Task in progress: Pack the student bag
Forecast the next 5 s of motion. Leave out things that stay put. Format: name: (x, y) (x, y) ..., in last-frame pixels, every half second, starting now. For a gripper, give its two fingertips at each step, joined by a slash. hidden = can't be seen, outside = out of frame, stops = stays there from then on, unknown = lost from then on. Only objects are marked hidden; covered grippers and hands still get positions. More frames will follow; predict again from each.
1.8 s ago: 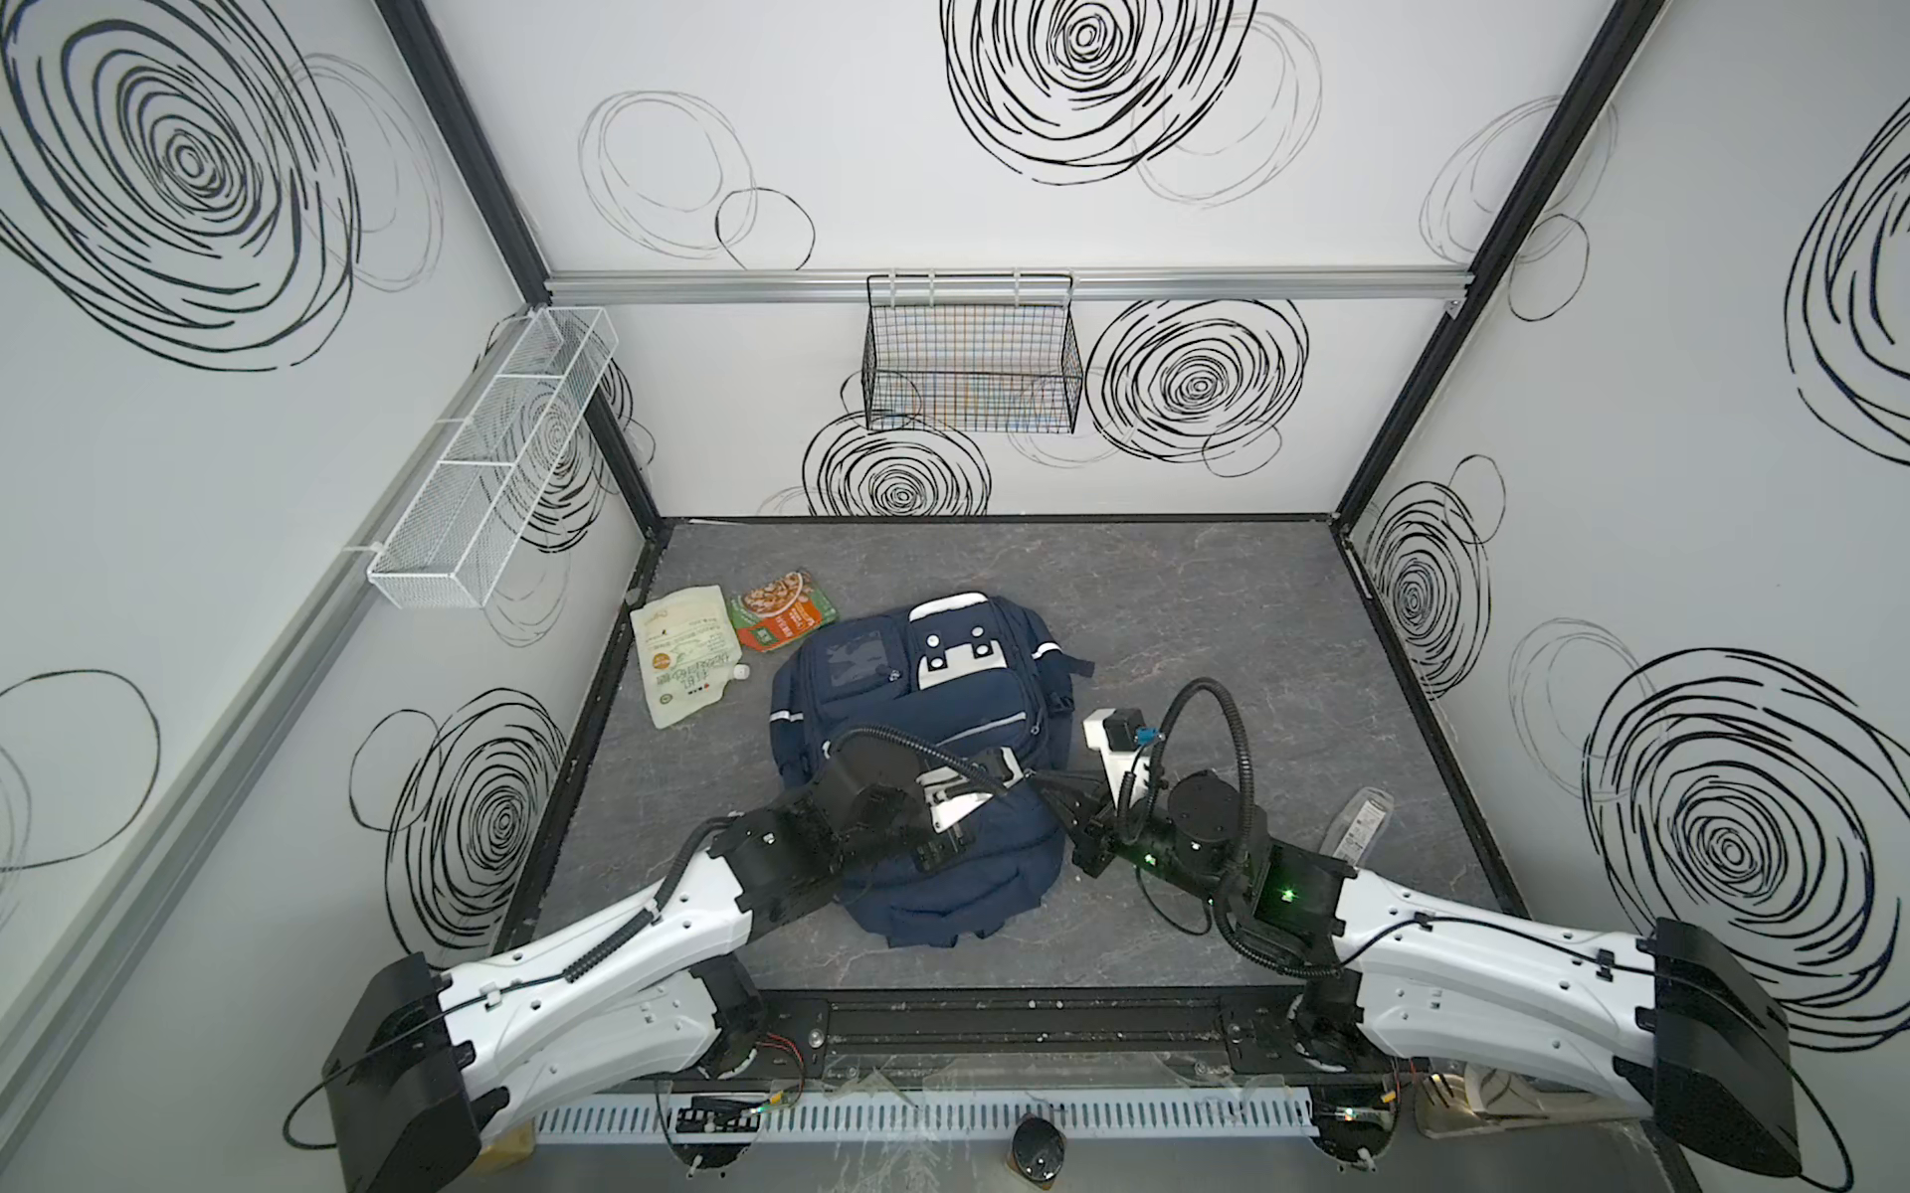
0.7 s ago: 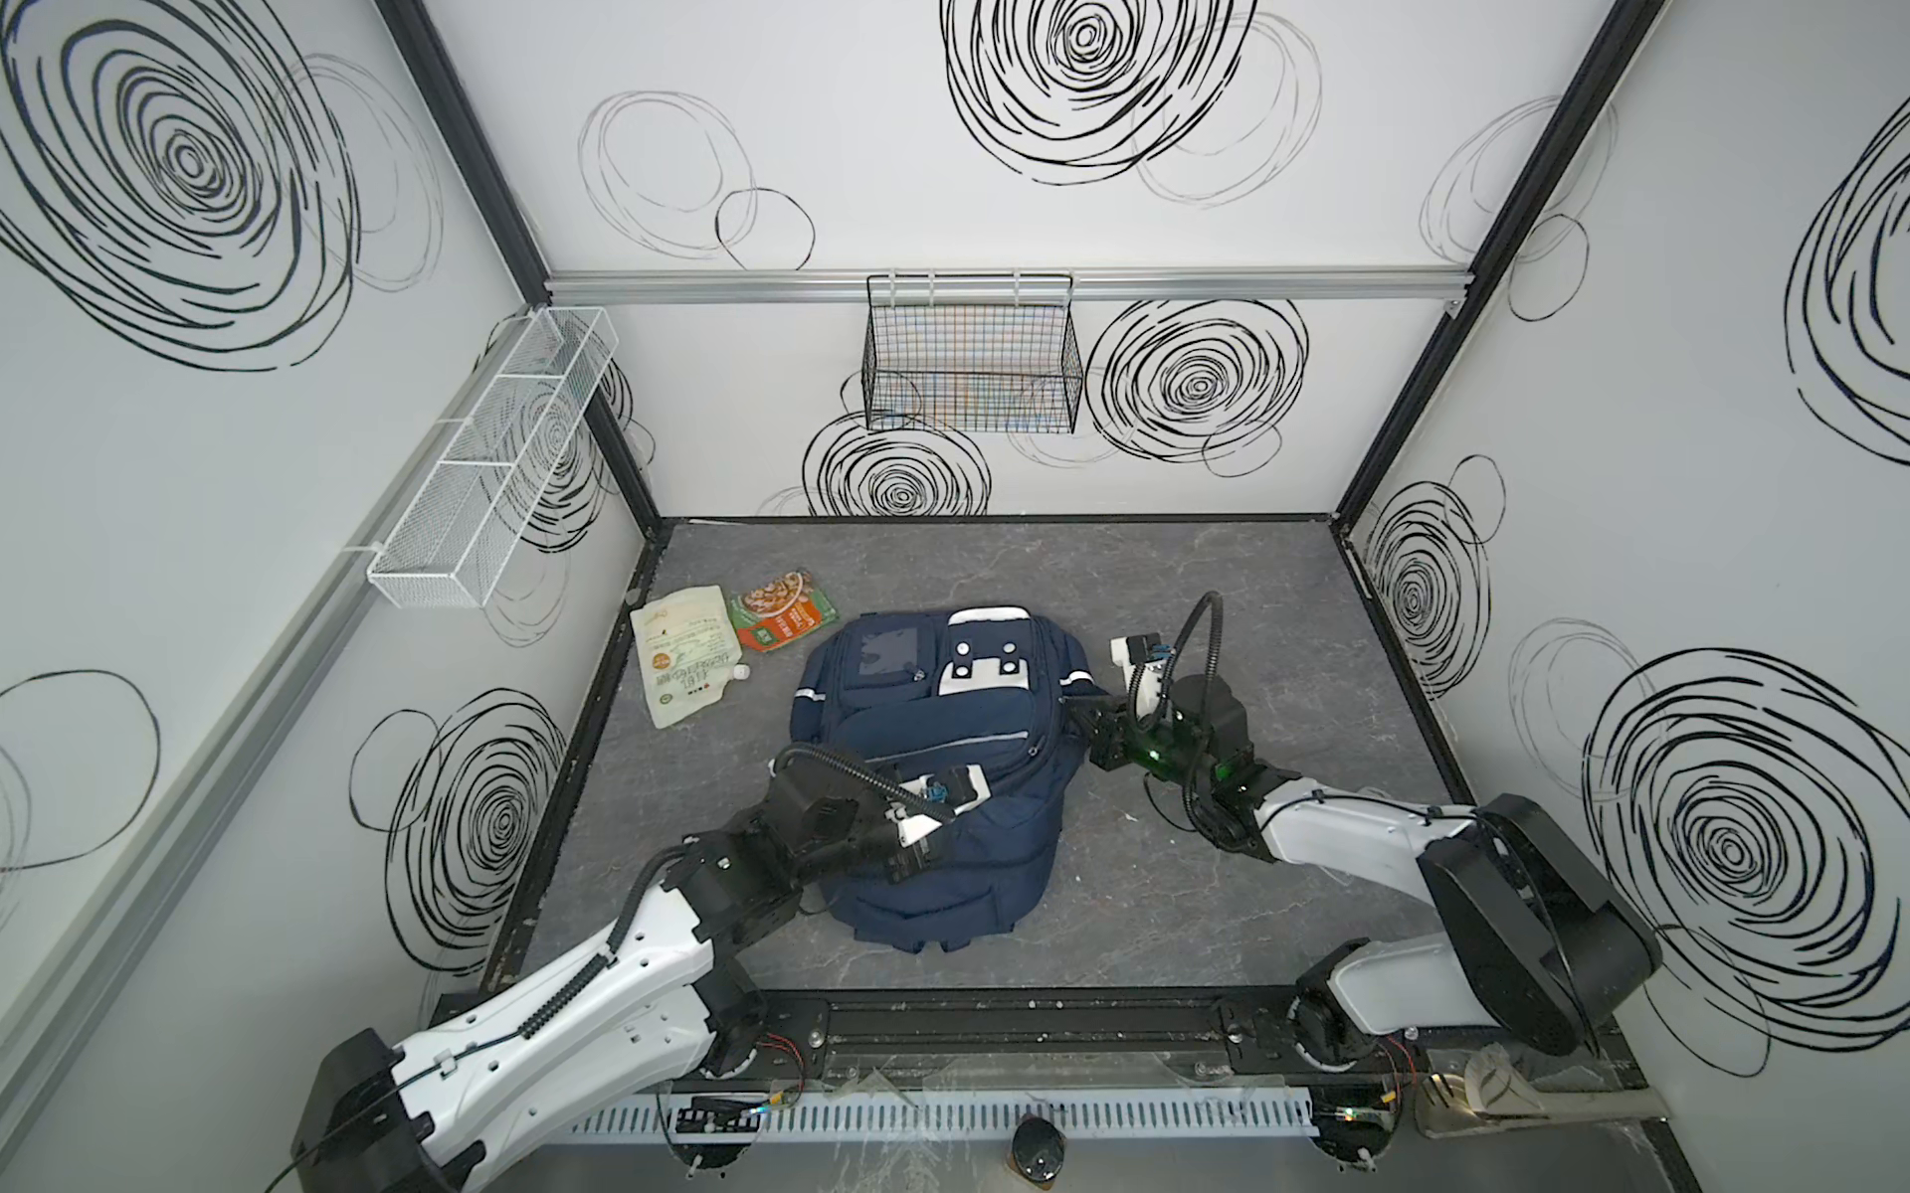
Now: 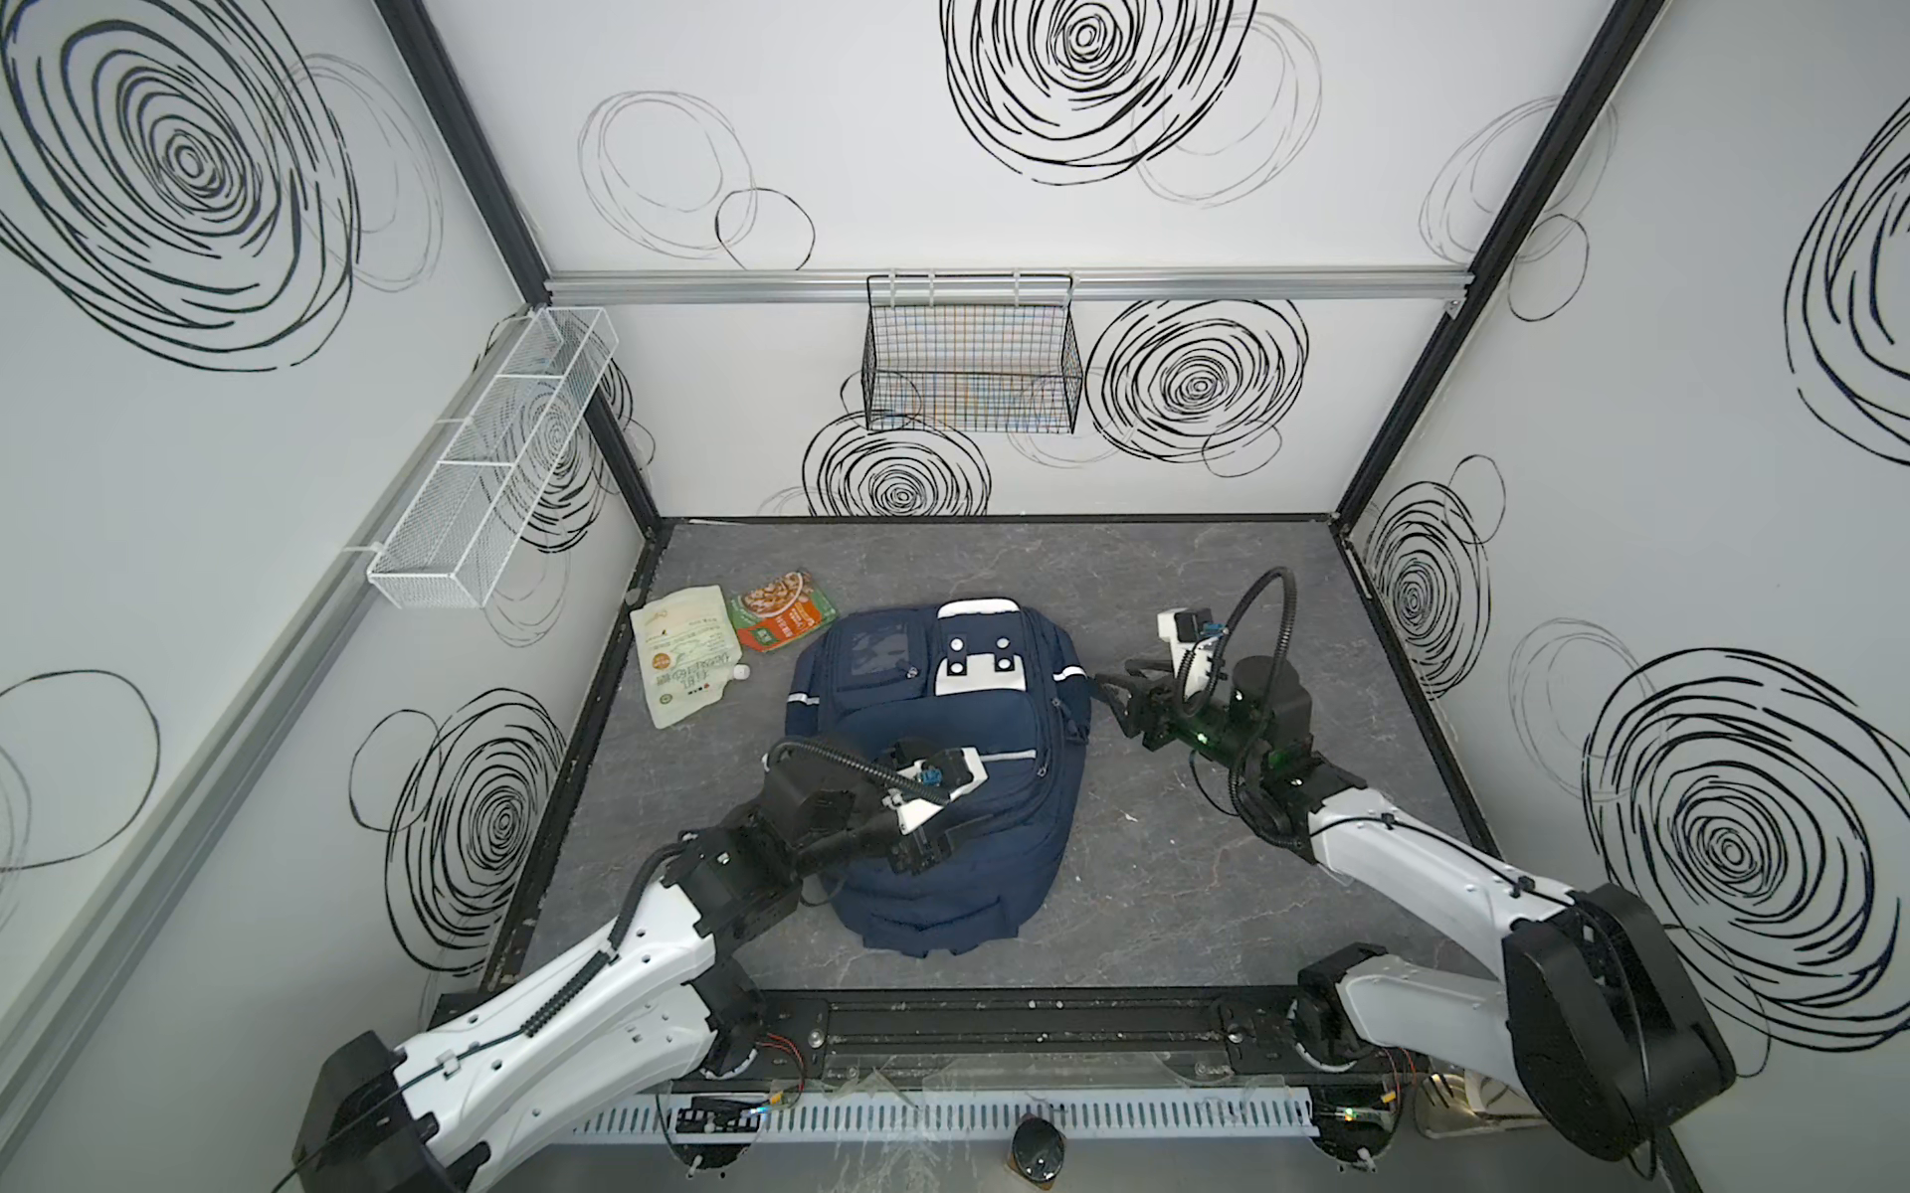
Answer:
right gripper: (1098, 674)/(1095, 695) (1059, 725)/(1053, 752) (1052, 731)/(1039, 766) (1044, 737)/(1026, 779) (1037, 747)/(1022, 780) (1029, 756)/(1018, 781) (1021, 764)/(1012, 781) (1011, 765)/(1005, 779) (1001, 766)/(997, 777) (989, 765)/(986, 774) (986, 764)/(983, 772)

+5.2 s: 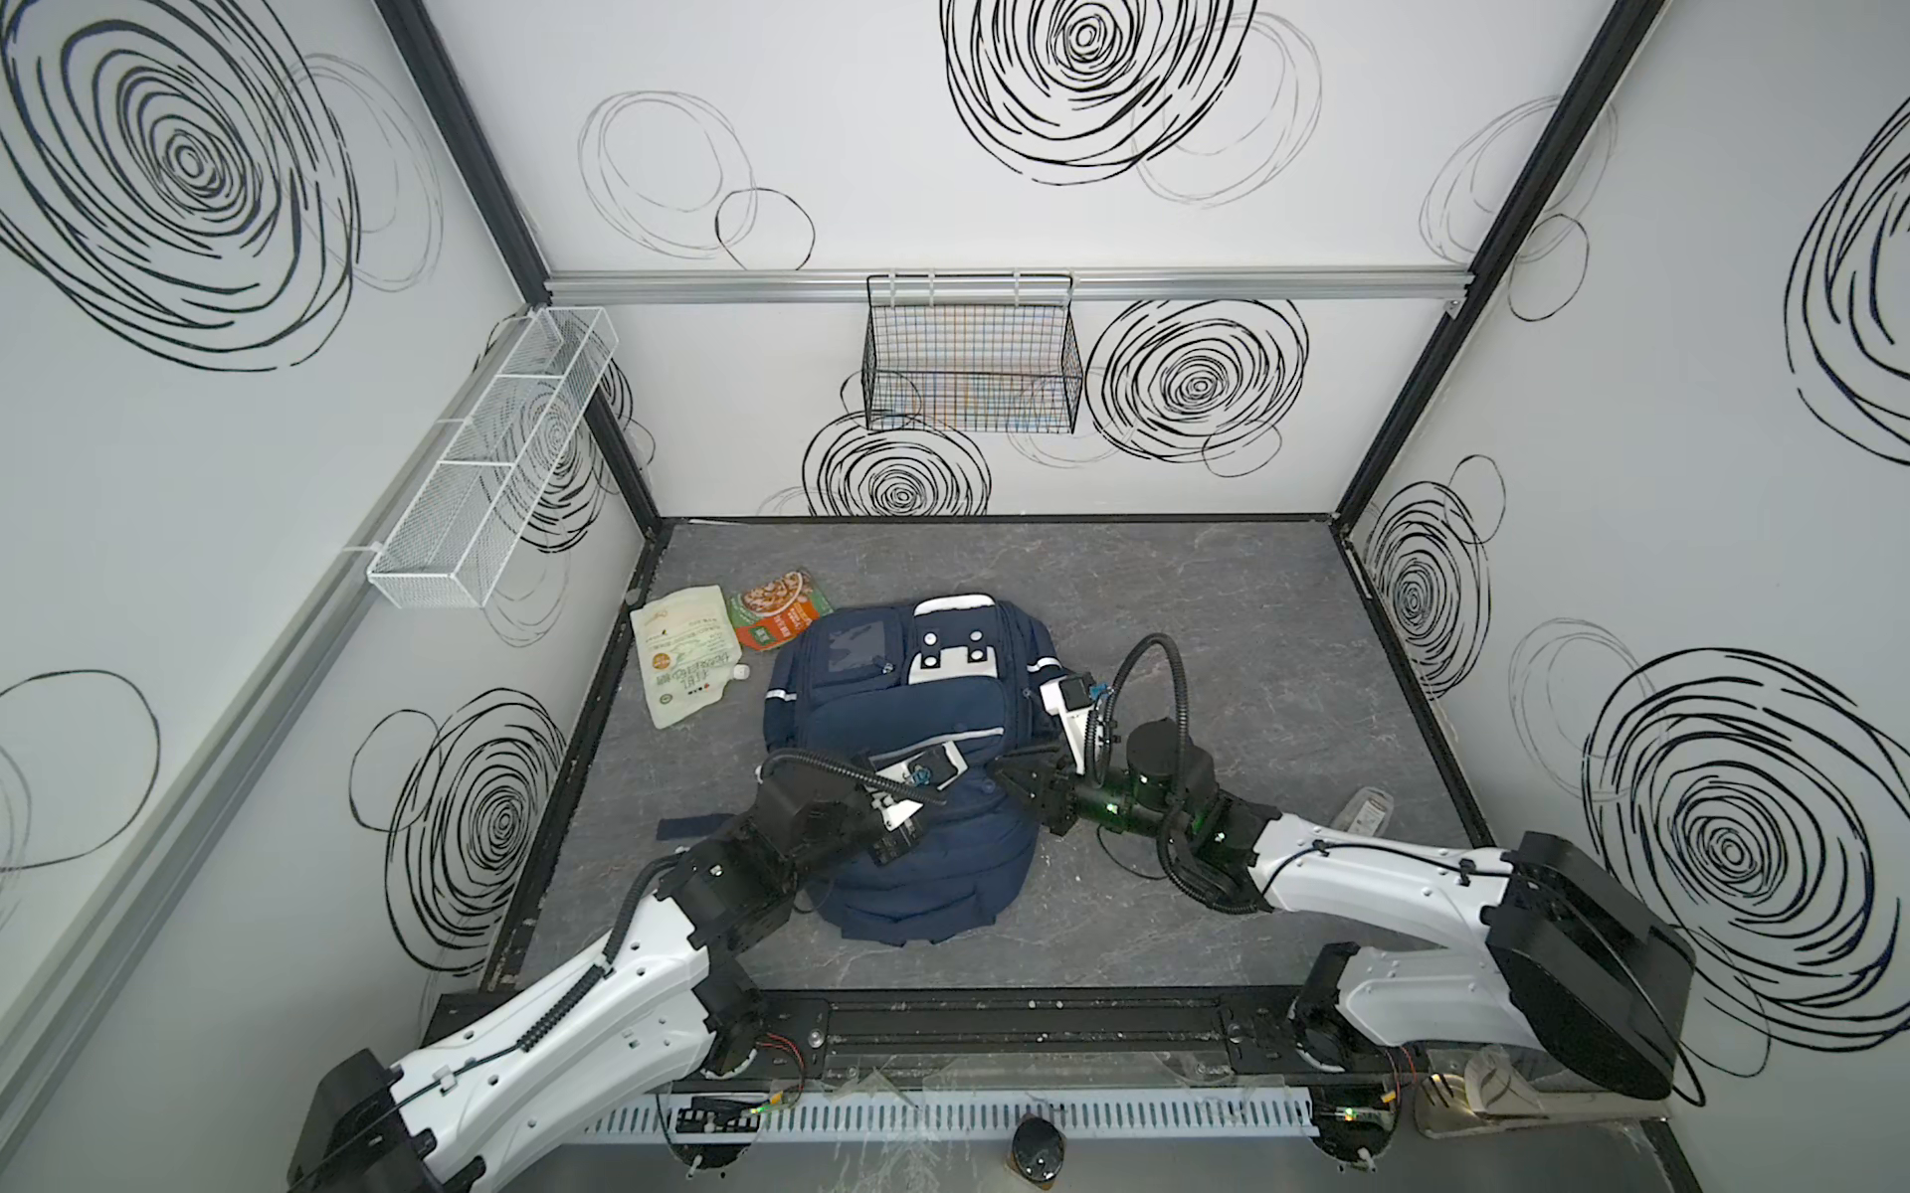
navy blue backpack: (913, 764) (913, 764) (916, 764) (933, 764) (945, 775) stops
left gripper: (904, 841)/(898, 850) (904, 841)/(898, 850) (915, 835)/(910, 844) (969, 785)/(958, 805) (1040, 723)/(1022, 747) (1052, 714)/(1035, 735) (1059, 710)/(1045, 728) (1033, 750)/(1018, 767) (1012, 781)/(997, 799) stops
right gripper: (988, 764)/(985, 772) (991, 767)/(988, 775) (1005, 755)/(1002, 764) (1042, 743)/(1039, 752) (1064, 754)/(1061, 763) (1074, 776)/(1071, 785) (1083, 799)/(1080, 808) stops

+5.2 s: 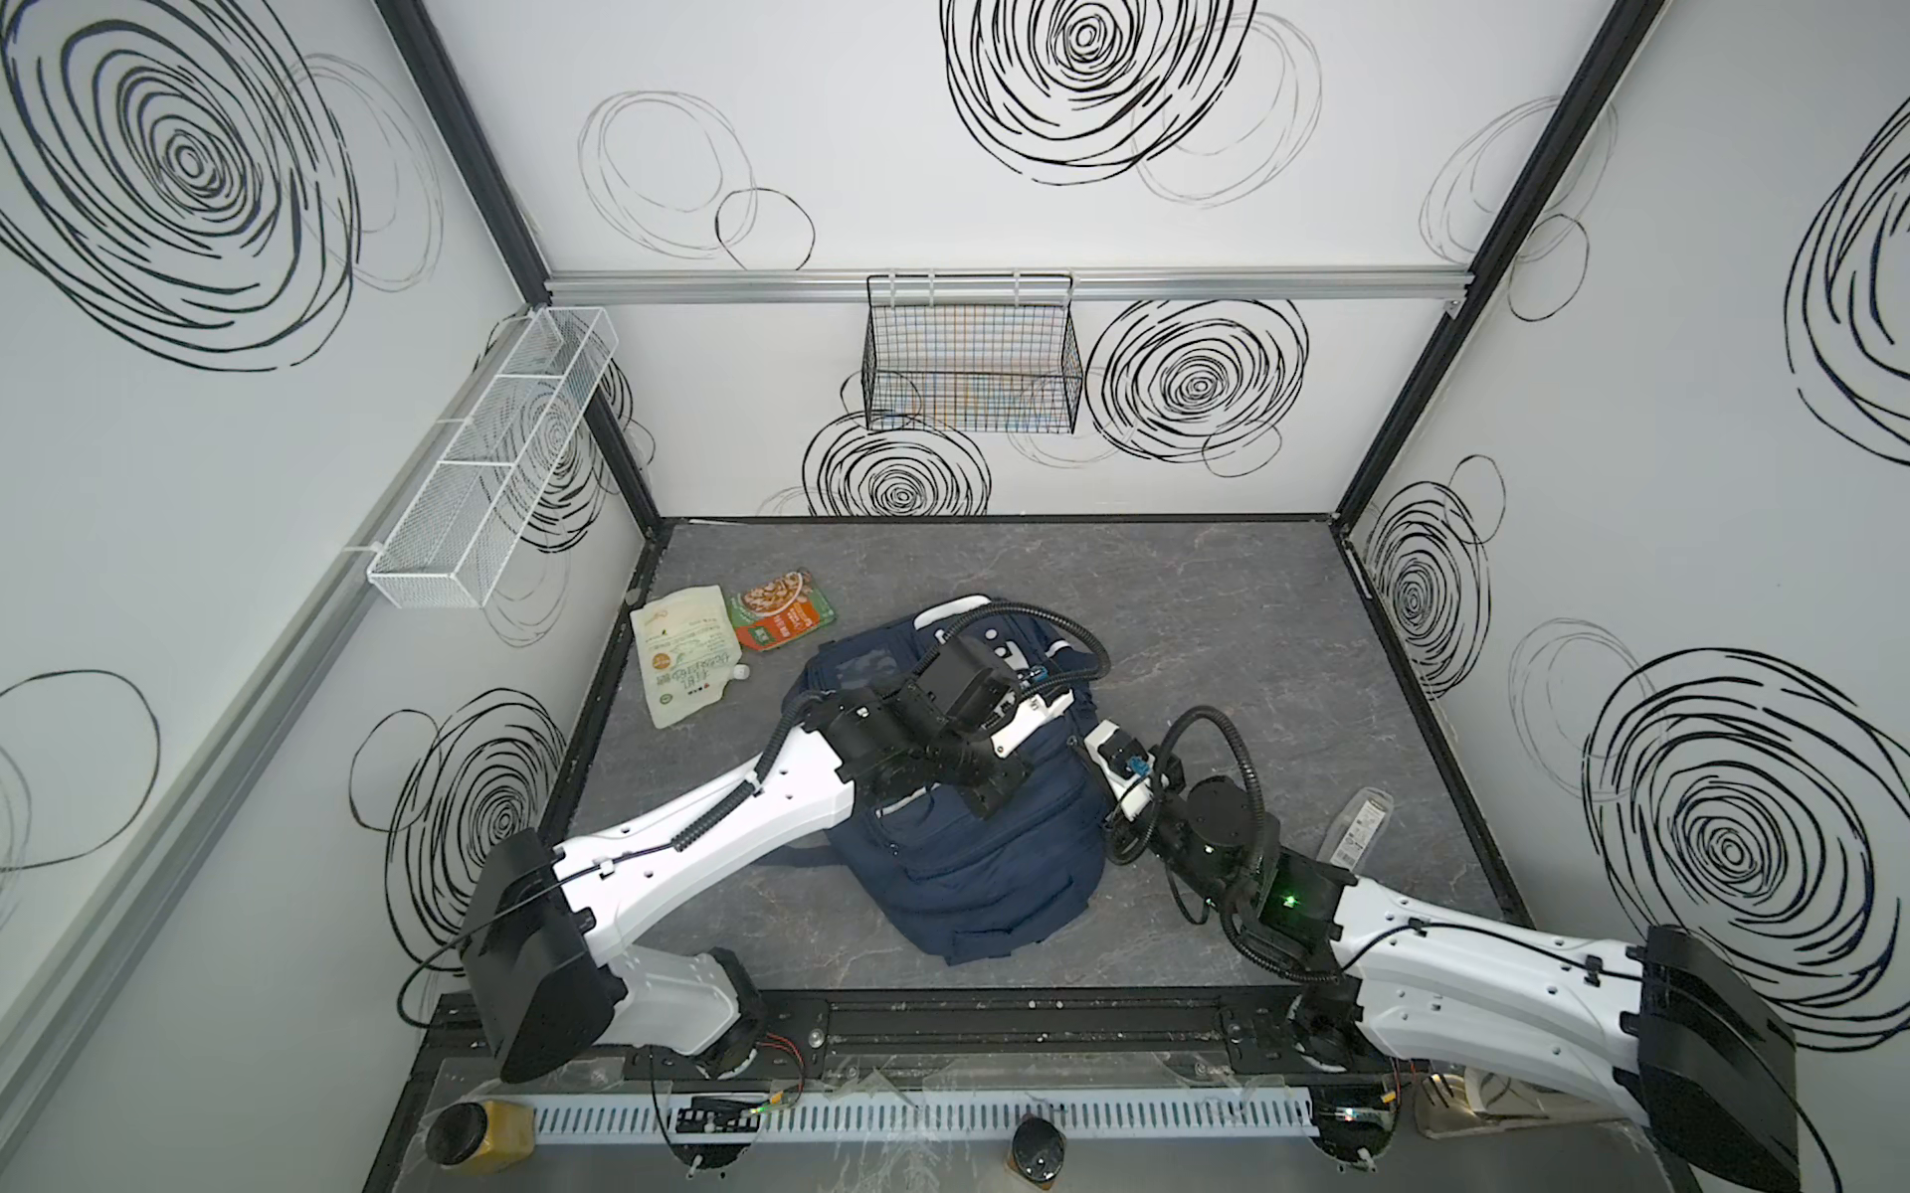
navy blue backpack: (952, 775) (949, 775) (956, 775) (964, 775) (970, 765) (975, 746) (981, 728) stops
left gripper: (1012, 784)/(997, 802) (1009, 778)/(994, 796) (1024, 757)/(1012, 773) (1039, 736)/(1031, 749) (1044, 716)/(1038, 729) (1043, 697)/(1037, 711) (1042, 678)/(1036, 693) (1055, 691)/(1043, 715) (1074, 702)/(1054, 734) (1070, 687)/(1046, 724) (1052, 670)/(1030, 709)
right gripper: (1095, 790)/(1092, 799) (1071, 752)/(1068, 761) (1063, 748)/(1060, 757) (1054, 744)/(1051, 753) (1053, 742)/(1044, 759) (1057, 741)/(1039, 772) (1062, 740)/(1034, 785) (1226, 703)/(1213, 748) (1327, 756)/(1302, 780) (1342, 784)/(1313, 801) (1346, 793)/(1314, 803)

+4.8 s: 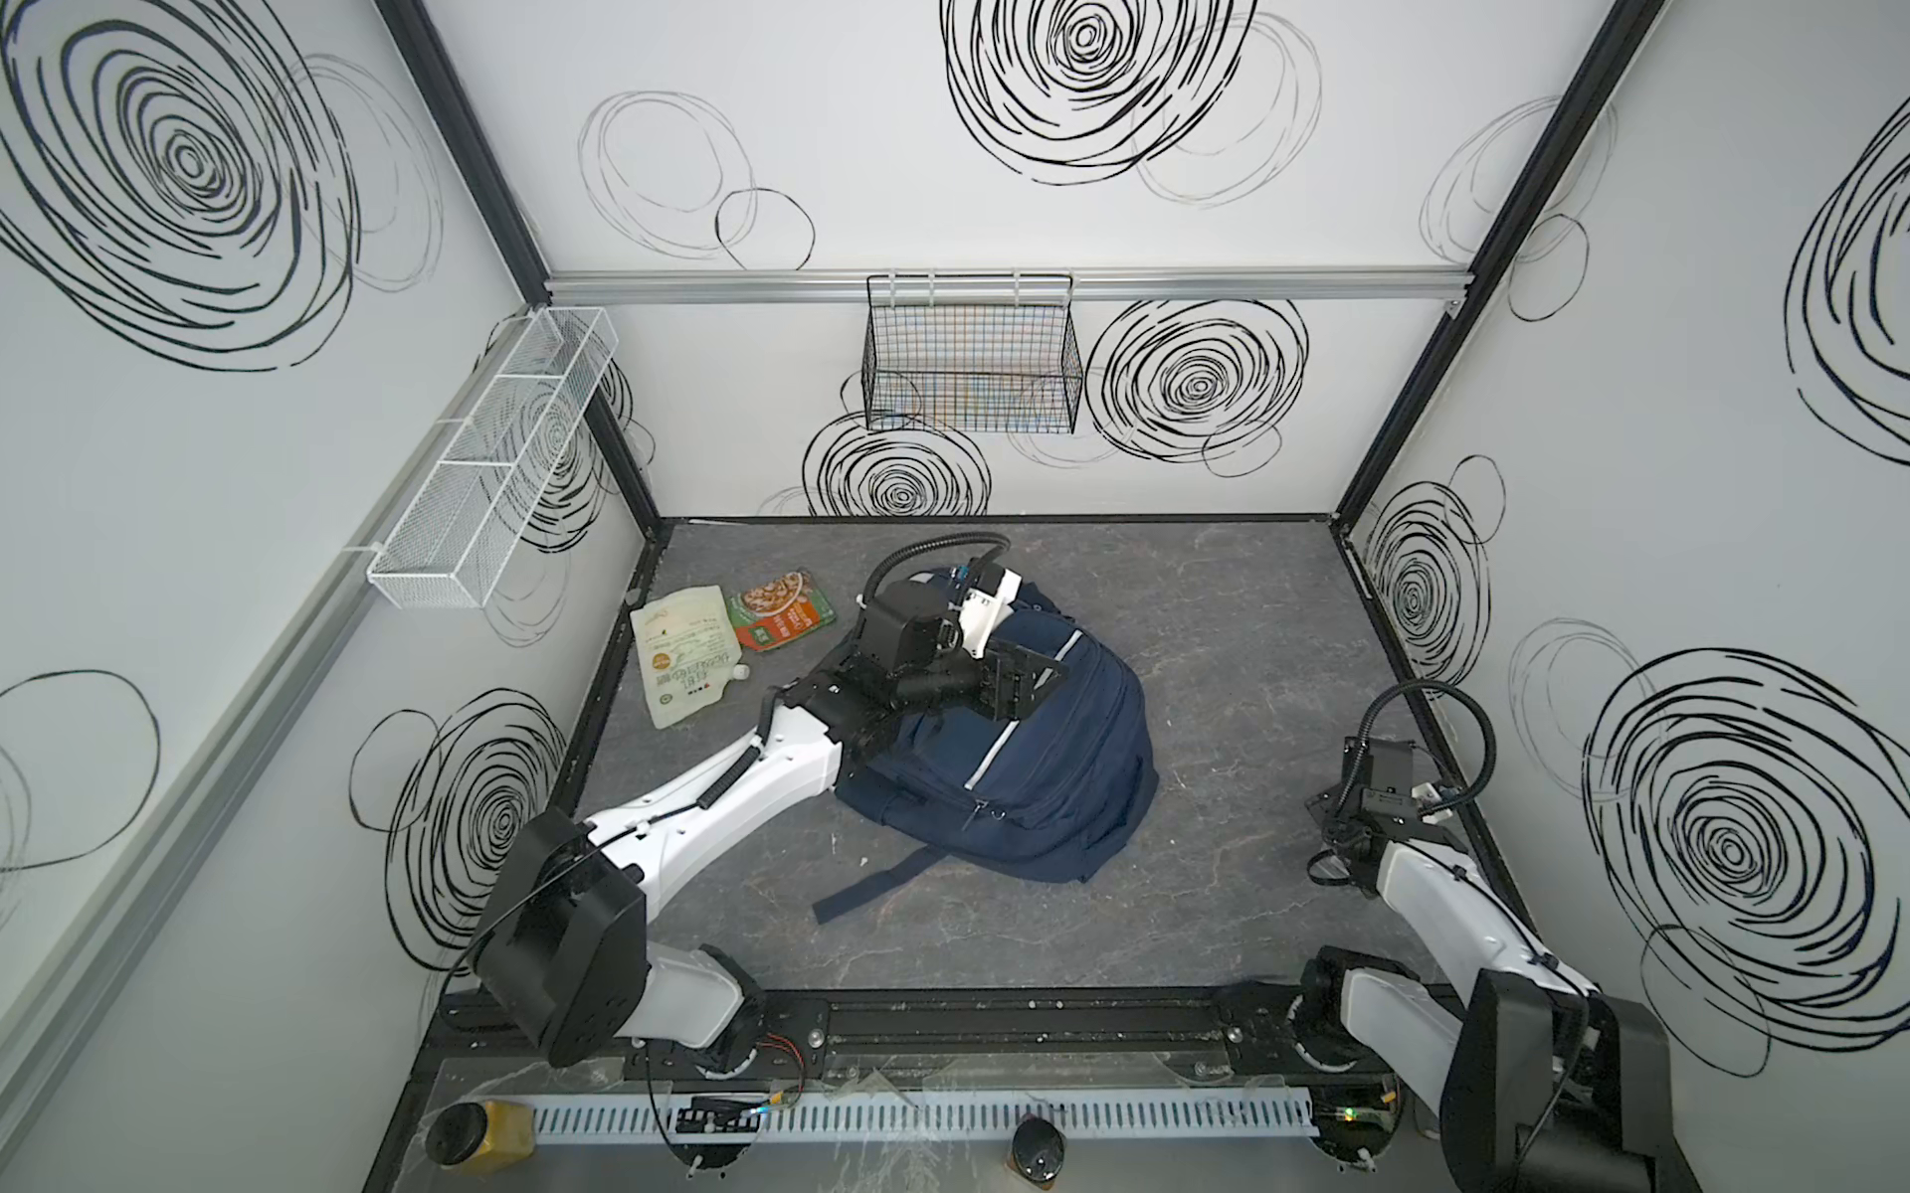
clear plastic case: hidden (1355, 826) (1352, 823) (1292, 767) (1215, 692) (1140, 680) (1152, 671) (1146, 675) (1106, 692) (1088, 696) (1065, 704)
left gripper: (1059, 674)/(1036, 713) (1042, 665)/(1021, 704) (1036, 665)/(1015, 704) (1054, 683)/(1027, 722) (1054, 719)/(1030, 758) (1054, 740)/(1030, 772) (1068, 761)/(1047, 790) (1052, 757)/(1037, 780) (1023, 749)/(1014, 764) stops
right gripper: (1346, 796)/(1313, 808) (1346, 787)/(1316, 796) (1343, 784)/(1313, 793) (1298, 743)/(1271, 758) (1221, 668)/(1203, 686) (1137, 659)/(1131, 689) (1149, 650)/(1143, 680) (1143, 654)/(1137, 684) (1100, 671)/(1097, 701) (1082, 675)/(1079, 705) (1059, 682)/(1057, 711)

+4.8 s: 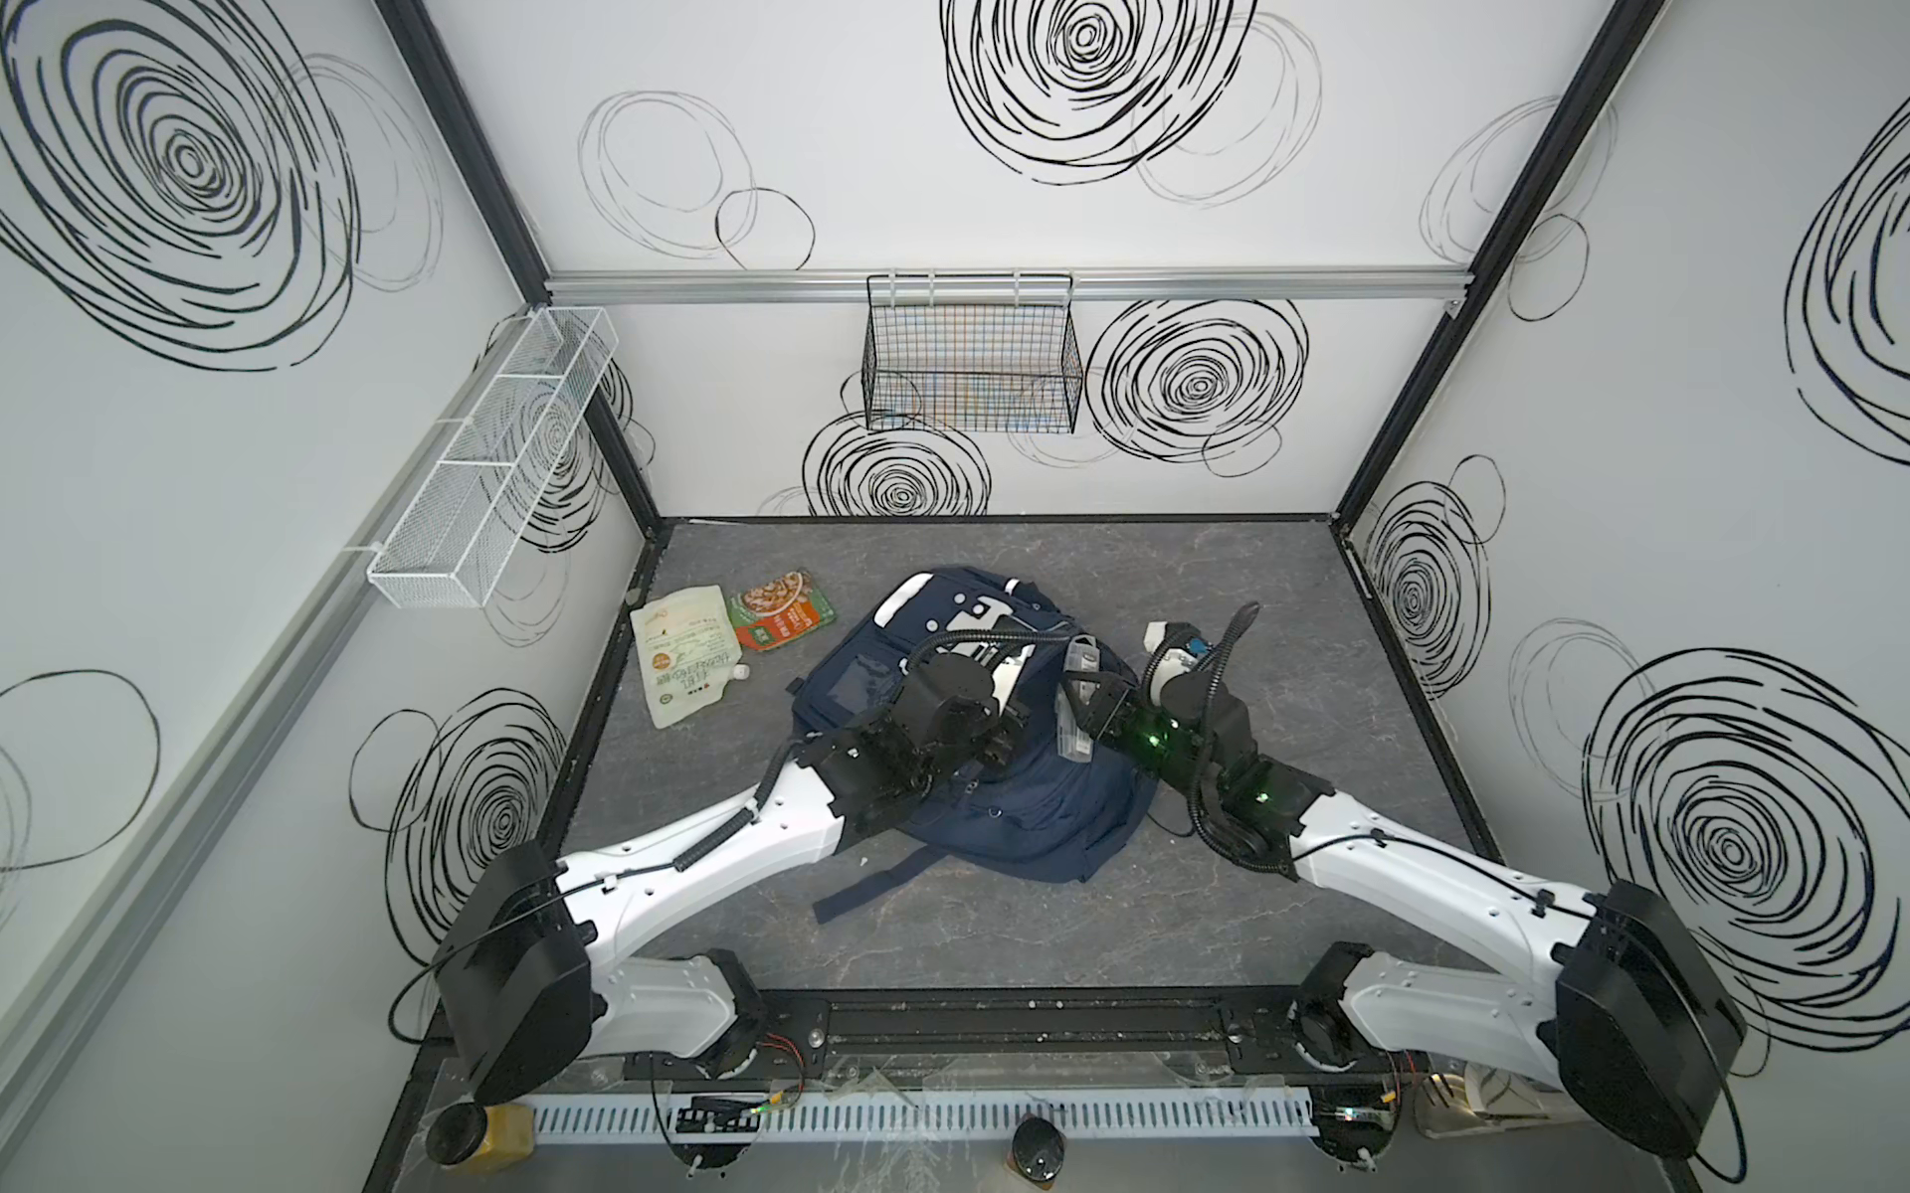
left gripper: (1012, 752)/(1003, 767) (1012, 752)/(1003, 767) (1006, 726)/(995, 748) (1001, 700)/(986, 729) (976, 671)/(958, 707) (952, 659)/(934, 695) (939, 650)/(921, 686) (929, 642)/(911, 678) (940, 651)/(920, 687) (958, 727)/(939, 756) (959, 801)/(942, 820)
right gripper: (1071, 677)/(1068, 707) (1038, 689)/(1038, 716) (1059, 698)/(1059, 729) (1079, 708)/(1079, 743) (1093, 772)/(1092, 810) (1013, 842)/(1017, 881) (978, 850)/(984, 882) (972, 833)/(978, 855) (977, 837)/(981, 853) (1002, 833)/(1005, 846) (1029, 835)/(1032, 847)

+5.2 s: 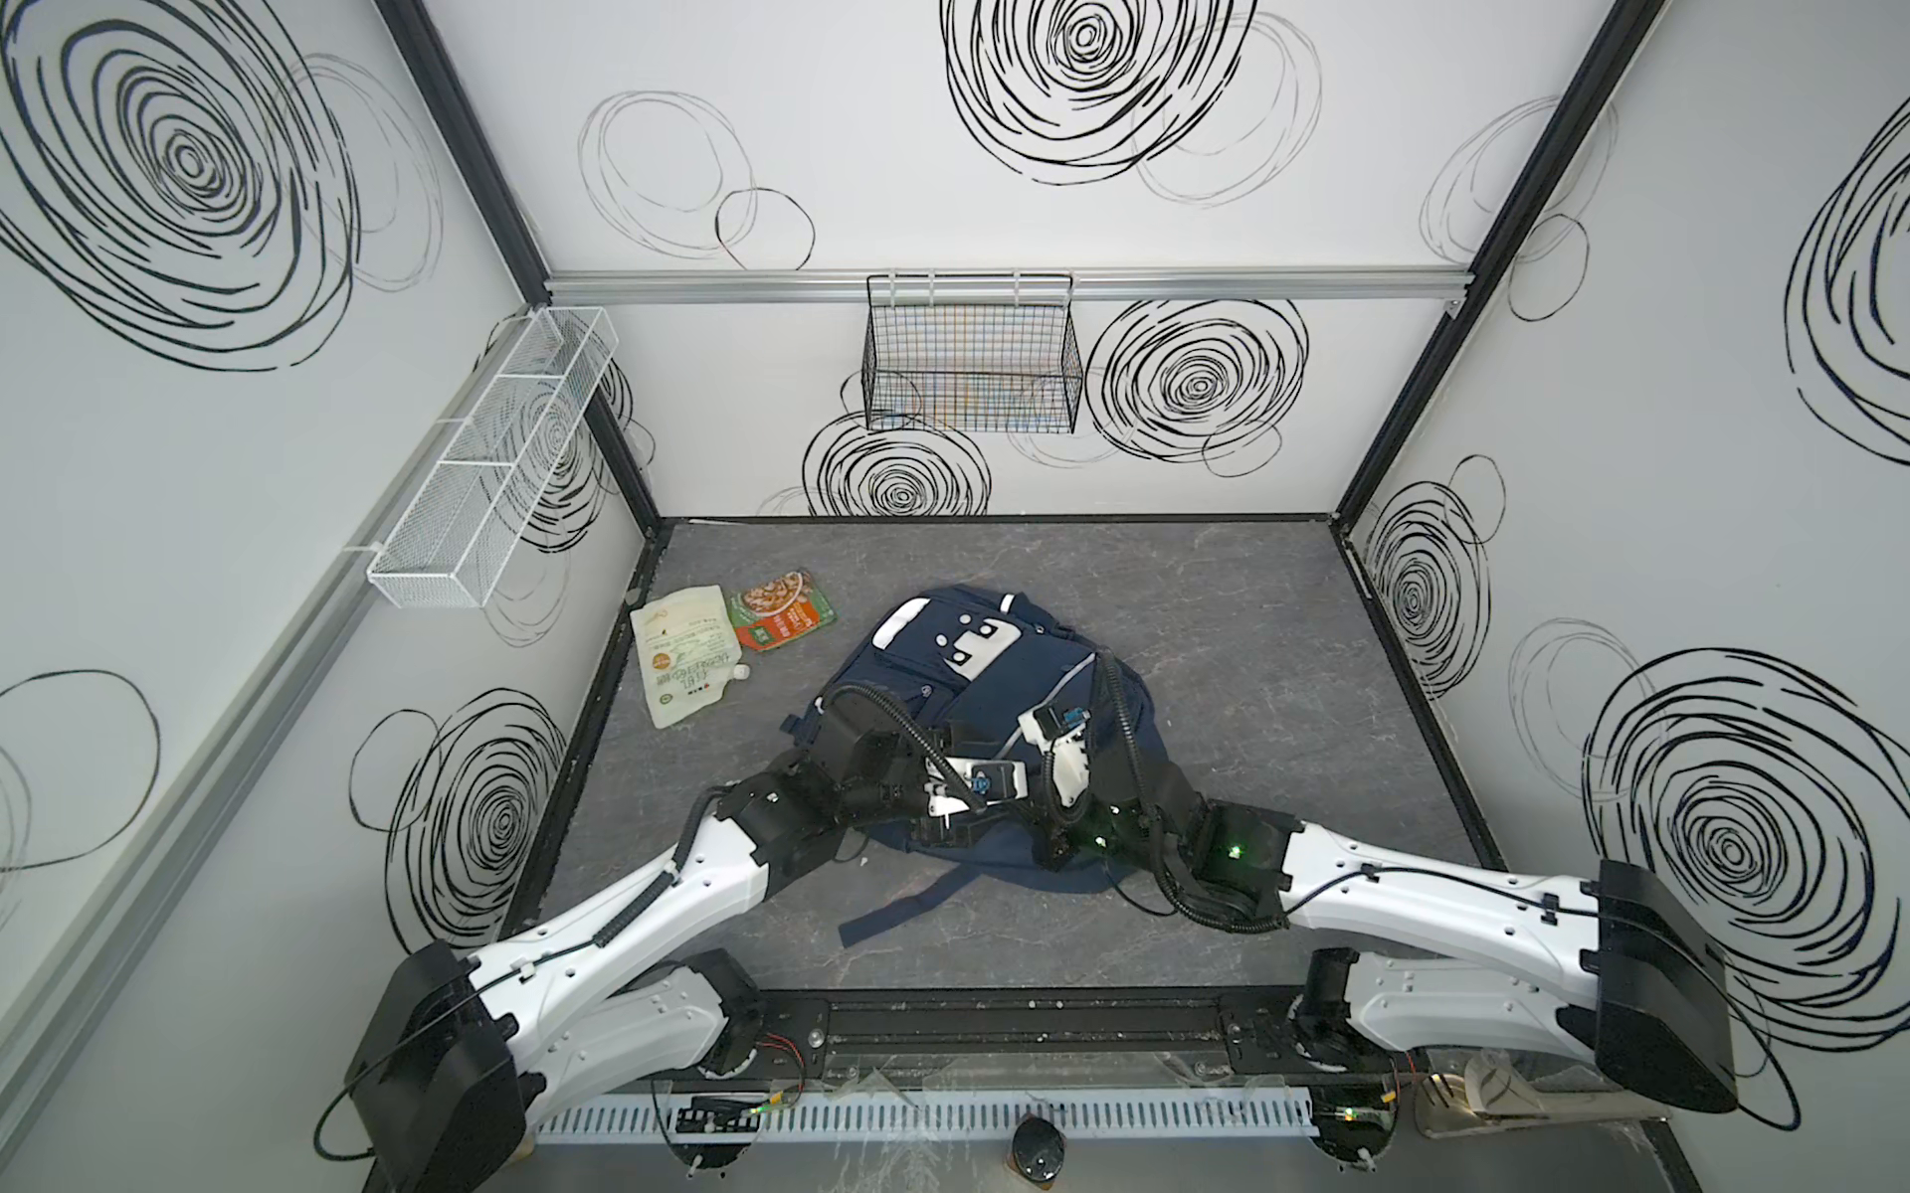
navy blue backpack: (985, 740) (982, 743) (983, 744) (990, 753) (991, 762) (984, 778) (987, 774) (980, 783) (973, 787) (962, 792) (958, 793)
left gripper: (955, 820)/(940, 835) (946, 826)/(934, 838) (944, 827)/(932, 839) (933, 829)/(921, 841) (969, 834)/(957, 846) (996, 840)/(984, 852) (1002, 831)/(990, 843) (982, 855)/(970, 867) (980, 854)/(968, 866) (988, 847)/(976, 859) (991, 841)/(979, 853)
right gripper: (1038, 841)/(1042, 853) (1048, 848)/(1050, 860) (1064, 825)/(1067, 837) (1088, 759)/(1088, 771) (1076, 767)/(1076, 779) (1071, 799)/(1071, 811) (1084, 775)/(1084, 787) (1115, 757)/(1115, 769) (1111, 765)/(1111, 778) (1098, 783)/(1098, 798) (1077, 769)/(1077, 784)

